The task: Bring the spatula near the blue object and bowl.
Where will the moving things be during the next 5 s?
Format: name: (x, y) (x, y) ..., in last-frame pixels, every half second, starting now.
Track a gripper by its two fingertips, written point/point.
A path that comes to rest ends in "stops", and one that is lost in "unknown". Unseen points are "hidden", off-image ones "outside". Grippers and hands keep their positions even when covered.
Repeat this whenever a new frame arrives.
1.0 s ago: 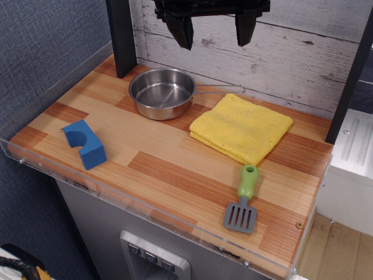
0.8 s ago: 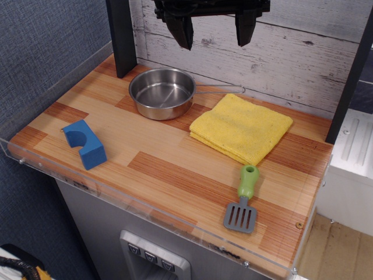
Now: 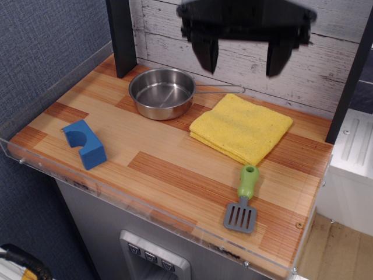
gray spatula with green handle: (244, 200) (244, 200) (244, 200) (244, 200) (240, 200) (238, 198) (230, 195) (234, 182) (231, 130) (209, 88) (184, 82)
black robot gripper: (212, 73)/(270, 77) (197, 122)/(251, 129) (202, 157)/(252, 167) (205, 173)/(252, 182) (209, 187)/(255, 199) (213, 191)/(253, 202) (222, 191)/(240, 195) (225, 176)/(244, 180) (223, 124)/(244, 127) (199, 84)/(220, 86) (175, 78)/(194, 80)

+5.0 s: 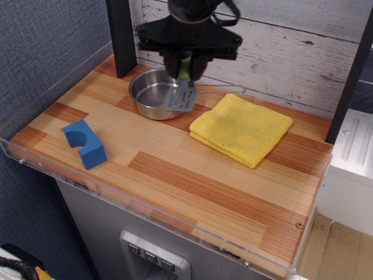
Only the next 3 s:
gray spatula with green handle: (184, 82) (145, 86) (115, 90) (134, 123) (145, 151) (148, 156) (149, 157)
black robot gripper: (175, 78)/(194, 80) (136, 82)/(155, 84) (106, 87)/(124, 88) (126, 120)/(143, 122) (138, 148)/(154, 151) (128, 150)/(164, 155) (130, 134)/(173, 139)

